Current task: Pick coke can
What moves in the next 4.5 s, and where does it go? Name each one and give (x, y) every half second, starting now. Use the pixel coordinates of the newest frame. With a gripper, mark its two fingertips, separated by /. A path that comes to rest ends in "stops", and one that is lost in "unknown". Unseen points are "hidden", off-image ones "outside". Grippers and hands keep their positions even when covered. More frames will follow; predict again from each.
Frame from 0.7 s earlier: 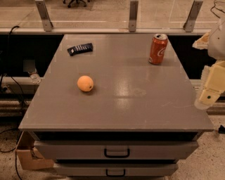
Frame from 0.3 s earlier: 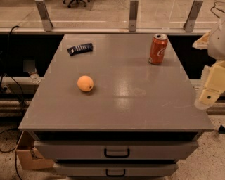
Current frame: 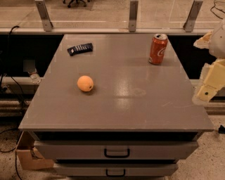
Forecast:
red coke can: (158, 49) (158, 49) (158, 49) (158, 49) (158, 49) (158, 49) (157, 48) (155, 47) (153, 46) (150, 44)
robot gripper: (197, 102)/(194, 45) (177, 88)/(184, 46) (163, 80)/(177, 47) (156, 75)/(171, 46) (152, 70)/(167, 44) (147, 63)/(162, 38) (146, 58)/(157, 40) (145, 55)/(153, 43) (145, 54)/(152, 43) (143, 52)/(149, 42)

